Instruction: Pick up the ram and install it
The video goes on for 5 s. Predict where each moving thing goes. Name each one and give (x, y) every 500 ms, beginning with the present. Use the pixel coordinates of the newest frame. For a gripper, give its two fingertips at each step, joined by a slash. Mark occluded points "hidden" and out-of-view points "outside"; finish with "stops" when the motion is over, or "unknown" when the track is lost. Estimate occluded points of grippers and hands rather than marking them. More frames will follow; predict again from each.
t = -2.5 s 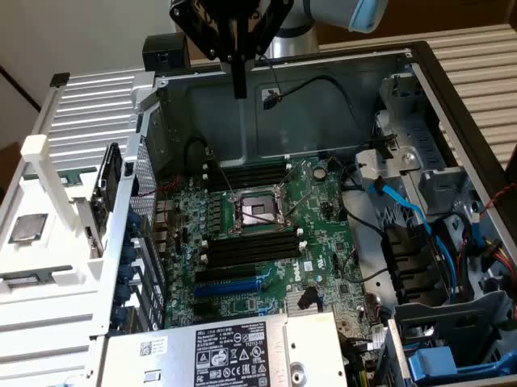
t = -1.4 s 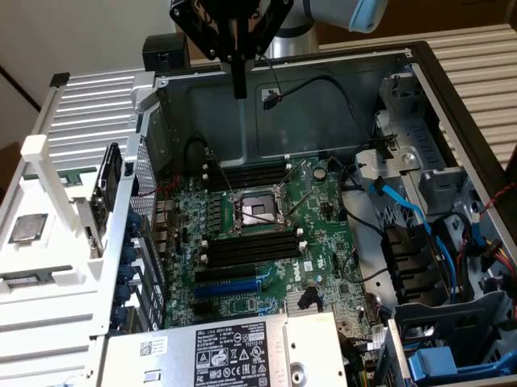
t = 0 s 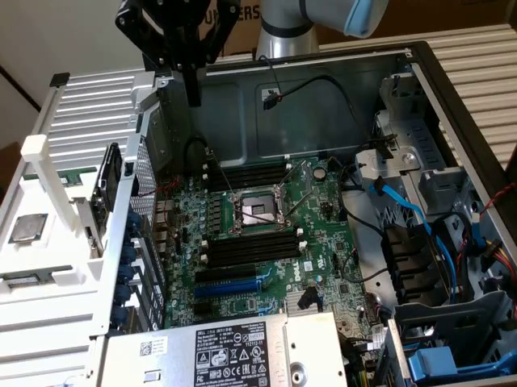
black robot gripper: (191, 106)/(198, 105) (160, 111)/(167, 110) (136, 115)/(143, 114) (115, 119)/(123, 118) (96, 122)/(103, 121) (76, 125)/(83, 124) (56, 131)/(63, 130) (37, 136)/(44, 135) (17, 142)/(24, 141) outside outside

